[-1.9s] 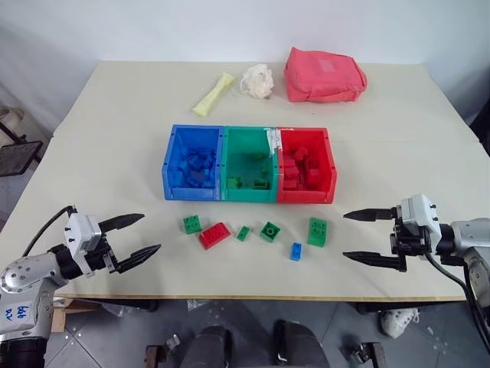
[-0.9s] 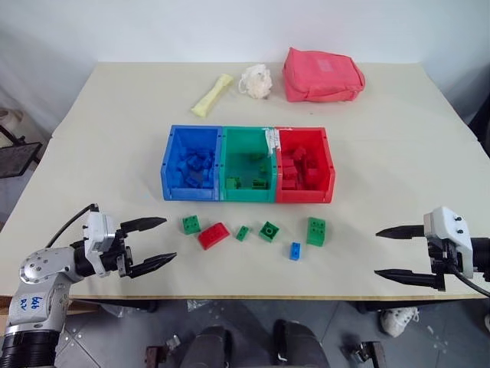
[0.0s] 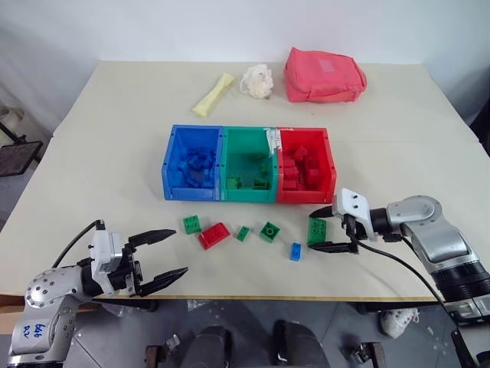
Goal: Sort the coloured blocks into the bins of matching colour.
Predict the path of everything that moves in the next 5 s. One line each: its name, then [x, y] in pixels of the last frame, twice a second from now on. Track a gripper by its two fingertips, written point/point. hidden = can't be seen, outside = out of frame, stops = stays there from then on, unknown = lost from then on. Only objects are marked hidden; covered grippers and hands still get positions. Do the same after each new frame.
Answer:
large green block: [317, 232] [311, 230] [260, 163] [243, 163] [242, 163] [243, 163] [246, 163] [246, 163] [246, 163] hidden [238, 163]
small blue block: [296, 251] [295, 251] [292, 251] [290, 251] [291, 251] [292, 251] [294, 251] [292, 245] [250, 198] [195, 161] [183, 160]
left gripper: [176, 232]/[188, 268] [175, 216]/[189, 251] [174, 198]/[191, 231] [179, 195]/[195, 228] [185, 214]/[193, 250] [181, 227]/[184, 265] [184, 225]/[189, 265] [185, 231]/[192, 270] [181, 208]/[196, 242] [174, 202]/[193, 235] [165, 191]/[188, 221]
right gripper: [309, 216]/[308, 246] [304, 215]/[301, 243] [257, 145]/[247, 176] [243, 143]/[234, 177] [292, 197]/[292, 233] [326, 222]/[328, 258] [292, 229]/[293, 264] [287, 238]/[287, 255] [248, 188]/[243, 209] [196, 152]/[187, 171] [201, 148]/[194, 179]

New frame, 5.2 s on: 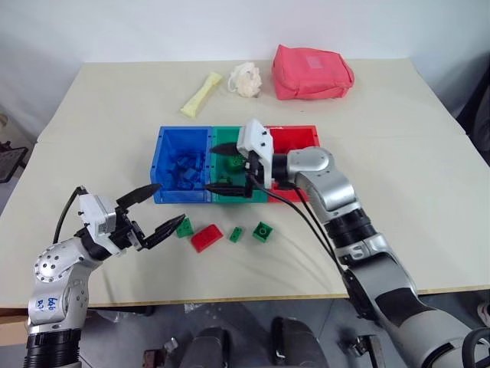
square green block: [262, 232] [264, 232] [265, 232] [267, 232] [258, 193] [236, 164] stops
left gripper: [162, 186]/[185, 215] [186, 216]/[196, 253] [184, 222]/[191, 260] [185, 222]/[193, 260] [186, 218]/[195, 255] [183, 205]/[196, 240] [181, 214]/[190, 251] [176, 224]/[181, 262] [173, 228]/[177, 266] [177, 225]/[182, 265] [178, 223]/[184, 263]
right gripper: [209, 149]/[204, 187] [302, 215]/[303, 251] [320, 214]/[316, 248] [267, 219]/[260, 248] [259, 188]/[252, 205] [239, 145]/[227, 173] [274, 178]/[268, 214] [314, 212]/[314, 248] [307, 220]/[307, 256] [259, 221]/[258, 252] [244, 222]/[243, 245]

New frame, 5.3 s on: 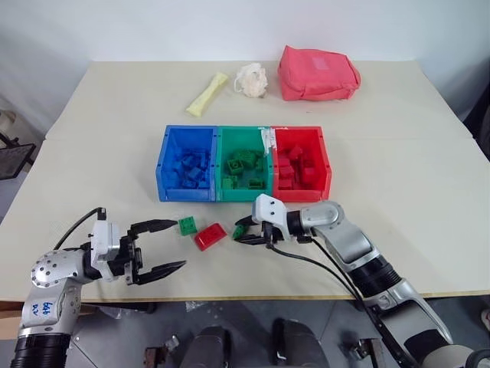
large green block: [243, 159] [243, 159] [240, 159] [238, 159] [246, 159] [246, 159] [250, 159] stops
small blue block: [188, 162] [188, 162] [185, 163] [182, 163] [190, 161] [190, 161] [195, 160] stops
small green block: [239, 232] [237, 163] [240, 176] [238, 179] [245, 179] [245, 179] [249, 179] stops
large red block: [210, 237] [210, 237] [207, 238] [206, 238] [212, 236] [212, 236] [215, 235] [215, 235] [216, 235] [219, 236] [245, 208]
left gripper: [178, 222]/[186, 261] [175, 183]/[194, 219] [177, 182]/[194, 218] [161, 225]/[181, 259] [148, 247]/[169, 281] [189, 215]/[208, 246] [208, 215]/[218, 247] [216, 215]/[223, 247] [214, 219]/[226, 251] [218, 226]/[228, 245] [245, 199]/[255, 215]
right gripper: [235, 223]/[234, 240] [235, 154]/[229, 171] [244, 150]/[234, 185] [288, 200]/[294, 237] [301, 198]/[308, 234] [300, 205]/[308, 244] [303, 213]/[306, 255] [303, 215]/[303, 256] [302, 211]/[301, 252] [303, 209]/[303, 249] [319, 199]/[311, 234]

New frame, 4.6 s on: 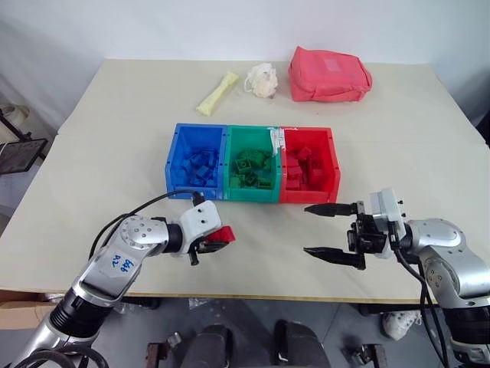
large red block: [219, 236] [251, 201] [298, 164] [308, 156] stops
square green block: hidden [191, 224] hidden hidden [188, 224] [188, 224] [188, 224] [187, 224] [189, 223] [222, 179] [247, 161]
left gripper: [220, 227]/[229, 243] [252, 192]/[261, 208] [294, 157]/[304, 175] [315, 124]/[335, 158] [249, 176]/[262, 209] [172, 209]/[191, 239] [149, 219]/[170, 247] [175, 210]/[192, 237] [189, 213]/[198, 230] [222, 170]/[233, 187] [251, 145]/[261, 165]
right gripper: [304, 209]/[303, 249] [322, 196]/[313, 231] [364, 170]/[341, 196] [364, 161]/[337, 189] [339, 173]/[324, 205] [315, 183]/[313, 220] [305, 190]/[309, 228] [305, 196]/[307, 234] [310, 199]/[309, 237] [319, 179]/[308, 213] [321, 161]/[300, 195]

